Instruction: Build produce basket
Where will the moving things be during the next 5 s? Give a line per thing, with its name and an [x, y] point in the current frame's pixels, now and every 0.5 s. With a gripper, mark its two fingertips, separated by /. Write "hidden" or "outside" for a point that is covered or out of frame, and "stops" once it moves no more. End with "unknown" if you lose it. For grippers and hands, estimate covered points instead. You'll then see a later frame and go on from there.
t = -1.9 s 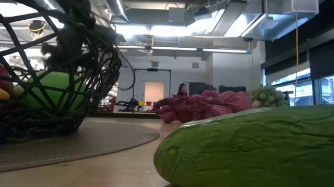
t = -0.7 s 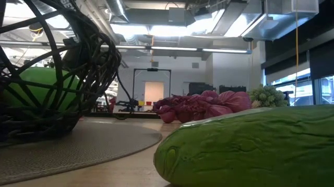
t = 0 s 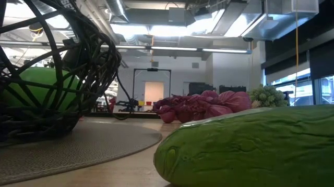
yellow bell pepper: hidden hidden hidden [65, 1] hidden [36, 12] [39, 18] [38, 20] [37, 21] [34, 23] [34, 24]
robot's left gripper: [48, 119]/[41, 120] [51, 107]/[46, 107] [75, 60]/[72, 55] [72, 8]/outside [38, 11]/outside [52, 50]/[15, 20] [49, 56]/[10, 23] [51, 56]/[14, 23] [46, 58]/[7, 25] [44, 60]/[5, 30] [44, 60]/[6, 29]

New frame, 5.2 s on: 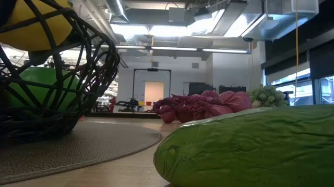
yellow bell pepper: [34, 24] [44, 26] [35, 63] [28, 94] stops
robot's left gripper: [46, 60]/[9, 30] [56, 64]/[24, 34] [67, 42]/outside [124, 20]/[126, 3] [124, 45]/[130, 37] [124, 48]/[129, 41] [117, 49]/[124, 43] [117, 48]/[125, 41] stops
robot's right gripper: outside outside outside outside outside [185, 6]/[192, 15] [184, 60]/[190, 62] [179, 97]/[186, 99] [179, 113]/[186, 114] [180, 116]/[186, 116] [181, 120]/[185, 120]

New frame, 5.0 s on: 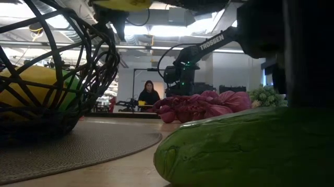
red chili pepper: hidden hidden hidden [168, 54] [163, 38] [159, 21] [159, 22] [159, 22] [159, 22] [159, 22] [156, 25]
robot's left gripper: [117, 48]/[125, 41] [115, 46]/[122, 39] [109, 32]/[115, 23] [103, 30]/[106, 21] [118, 12]/[112, 4] [141, 5]/[134, 6] [155, 11]/[148, 19] [156, 20]/[149, 28] [156, 20]/[150, 27] [154, 21]/[152, 24] [152, 23]/[149, 26]
robot's right gripper: [181, 120]/[185, 120] [184, 115]/[187, 115] [182, 95]/[184, 96] [160, 34]/[161, 37] [155, 20]/[157, 23] [159, 27]/[162, 29] [161, 28]/[163, 30] [161, 28]/[163, 30] [161, 28]/[163, 30] [161, 29]/[163, 31] [159, 27]/[163, 31]

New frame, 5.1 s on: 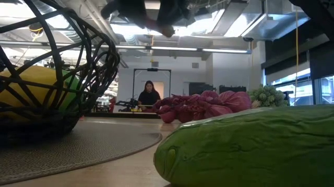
red chili pepper: [156, 25] [141, 35] [107, 1] hidden hidden [75, 27] [72, 39] [71, 53] [74, 63] [75, 66] [78, 67]
robot's left gripper: [148, 26]/[146, 28] [131, 36]/[128, 37] [99, 8]/[96, 4] outside outside [57, 36]/[53, 28] [54, 45]/[50, 38] [53, 67]/[47, 63] [59, 73]/[51, 69] [63, 81]/[54, 77] [70, 76]/[61, 71]
robot's right gripper: [159, 27]/[163, 30] [163, 21]/[167, 25] [170, 3]/[173, 8] outside outside outside stops

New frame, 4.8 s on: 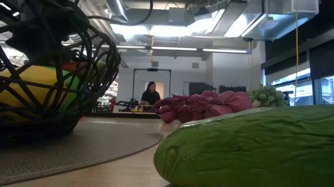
red chili pepper: [77, 70] [80, 63] [80, 63] [80, 63] [80, 63] [80, 63] [78, 60] [81, 70] [86, 74] stops
robot's left gripper: [64, 81]/[55, 77] [73, 74]/[63, 68] [64, 72]/[54, 64] [67, 73]/[57, 65] [68, 73]/[59, 66] [66, 69]/[55, 59] [65, 56]/[53, 47] [65, 49]/[54, 42] [87, 37]/[85, 33] [91, 35]/[93, 31] [74, 57]/[79, 56]
robot's right gripper: outside outside outside outside outside outside outside outside outside outside/[209, 1] [207, 1]/[210, 7]

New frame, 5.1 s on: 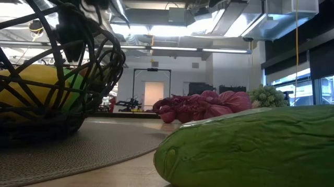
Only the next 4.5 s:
robot's left gripper: [75, 63]/[80, 62] [79, 88]/[80, 87] [80, 84]/[81, 83] [82, 65]/[83, 63] [97, 55]/[97, 51] [99, 54]/[100, 51] [99, 54]/[100, 51] [106, 50]/[106, 47] stops
robot's right gripper: [207, 1]/[210, 7] outside/[210, 6] outside outside/[257, 2] [325, 31]/outside [232, 62]/[241, 64] [223, 84]/[231, 85] [229, 99]/[238, 99] [230, 100]/[239, 99] [233, 101]/[241, 101]

